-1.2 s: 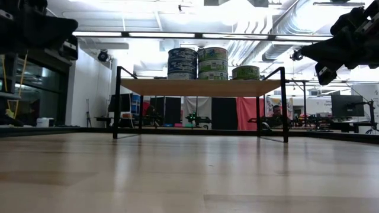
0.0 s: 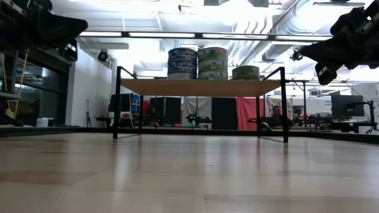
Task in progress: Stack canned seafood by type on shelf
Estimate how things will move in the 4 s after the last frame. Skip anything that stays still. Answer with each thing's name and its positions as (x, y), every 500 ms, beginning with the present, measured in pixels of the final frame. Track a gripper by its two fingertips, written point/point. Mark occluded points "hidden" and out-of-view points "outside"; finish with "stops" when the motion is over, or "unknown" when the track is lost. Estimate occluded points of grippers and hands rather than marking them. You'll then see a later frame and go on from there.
robot's left gripper: (84, 13)/(84, 13) (88, 20)/(88, 20) stops

